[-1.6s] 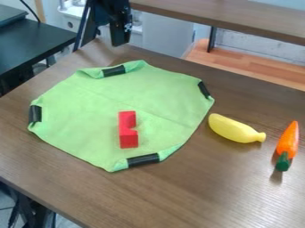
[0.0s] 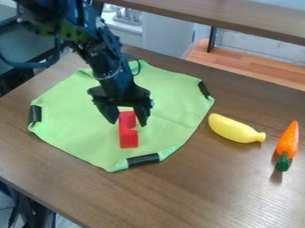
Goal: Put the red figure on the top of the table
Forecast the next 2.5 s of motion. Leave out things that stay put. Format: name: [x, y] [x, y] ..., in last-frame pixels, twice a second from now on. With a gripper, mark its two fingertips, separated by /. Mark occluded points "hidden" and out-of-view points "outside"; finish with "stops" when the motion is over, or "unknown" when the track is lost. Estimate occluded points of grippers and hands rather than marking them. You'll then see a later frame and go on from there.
red arch block: [128, 129] [129, 129] [132, 131] [152, 144] [179, 162] [206, 180]
black robot gripper: [113, 123]/[143, 126] [115, 127]/[144, 130] [119, 131]/[141, 133] [138, 143]/[155, 145] [164, 160]/[183, 163] [190, 177]/[211, 182]

